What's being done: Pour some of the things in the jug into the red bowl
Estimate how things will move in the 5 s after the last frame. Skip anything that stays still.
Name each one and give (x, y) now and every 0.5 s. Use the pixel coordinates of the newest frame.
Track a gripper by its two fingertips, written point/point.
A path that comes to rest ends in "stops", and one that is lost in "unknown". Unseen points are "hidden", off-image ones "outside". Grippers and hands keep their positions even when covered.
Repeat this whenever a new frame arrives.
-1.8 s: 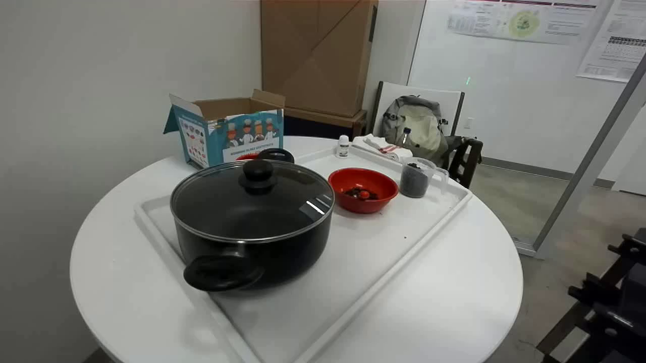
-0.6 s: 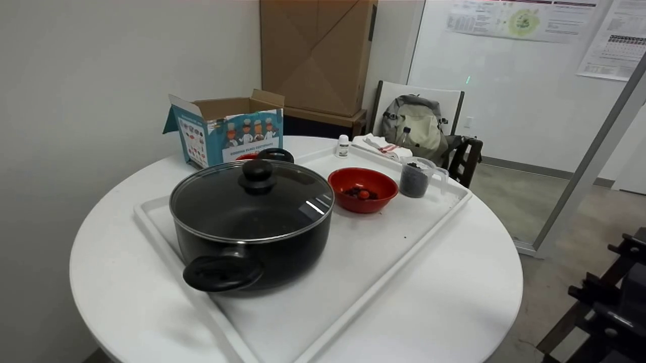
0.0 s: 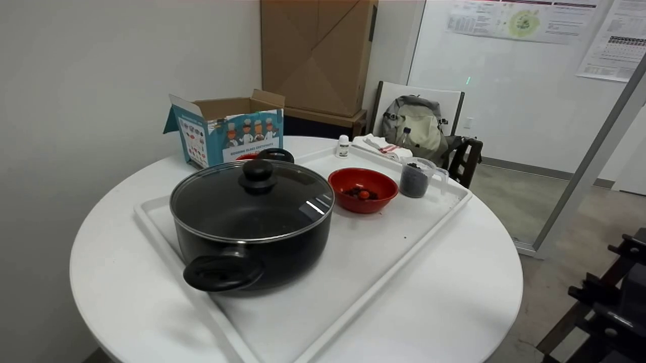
clear measuring jug with dark contents: (418, 177) (418, 177) (418, 177) (418, 177) (418, 177) (418, 177) (418, 177) (418, 177) (417, 177) (416, 175) (411, 159)
gripper: outside (566, 41)/(547, 41) (549, 72)/(529, 78) (494, 104)/(478, 115) (465, 122)/(452, 135) (458, 142)/(447, 155) (451, 159)/(442, 172) (447, 174)/(440, 185) (440, 180)/(438, 184) (440, 177)/(437, 181) (436, 159)/(434, 162)

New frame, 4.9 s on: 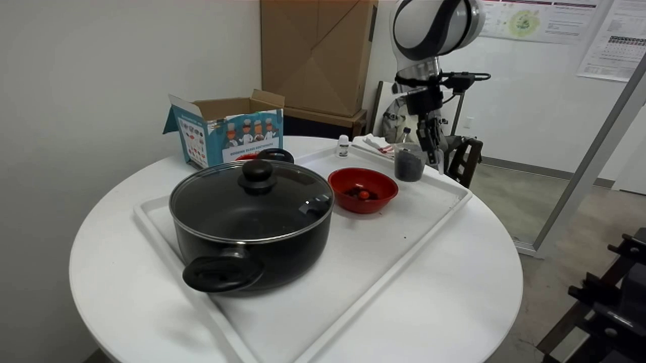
clear measuring jug with dark contents: (412, 162) (402, 135) (398, 137) (395, 140) (392, 135) (383, 137) (382, 143) (382, 140) hidden hidden hidden
gripper: (436, 163)/(434, 166) (428, 129)/(429, 132) (411, 118)/(415, 121) (414, 124)/(420, 127) (406, 114)/(412, 117) (391, 116)/(398, 118) (390, 121)/(398, 124) (382, 117)/(391, 119) (377, 106)/(386, 109) (376, 92)/(386, 94) (380, 81)/(390, 82)

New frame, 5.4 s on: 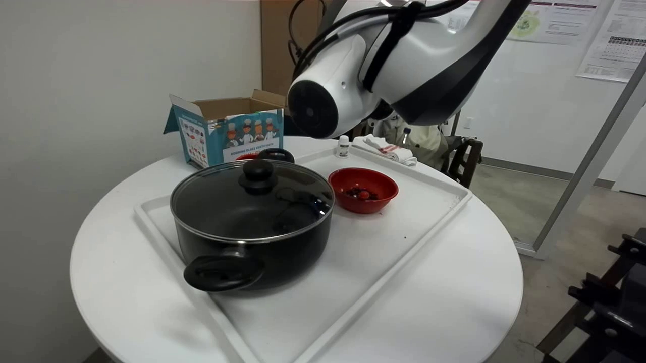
clear measuring jug with dark contents: hidden hidden hidden hidden (406, 97) (413, 111) (423, 119) (431, 124) (414, 132) (397, 140) (385, 147)
gripper: (381, 75)/(392, 76) (380, 68)/(391, 69) (380, 63)/(391, 64) (388, 63)/(399, 64) (409, 69)/(419, 71) (424, 89)/(433, 92) (441, 100)/(448, 104) (461, 111)/(464, 114) (442, 122)/(441, 124) (418, 141)/(413, 143) (402, 158)/(396, 160)

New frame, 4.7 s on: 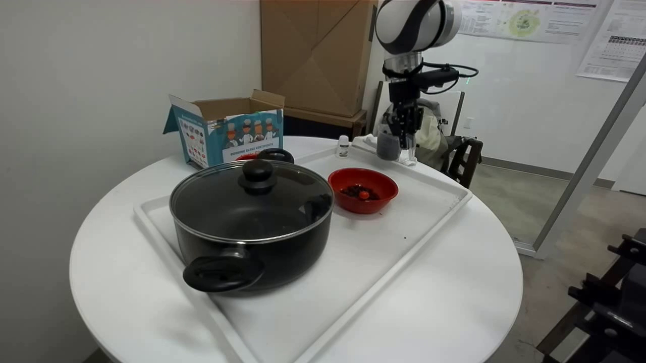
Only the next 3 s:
clear measuring jug with dark contents: (392, 142) (382, 150) (374, 155) (378, 160) (384, 166) stops
gripper: (411, 148)/(406, 150) (398, 161)/(392, 163) (389, 165)/(382, 166) (395, 173)/(387, 174) (406, 175)/(390, 175) (416, 162)/(388, 162) (411, 131)/(379, 128)

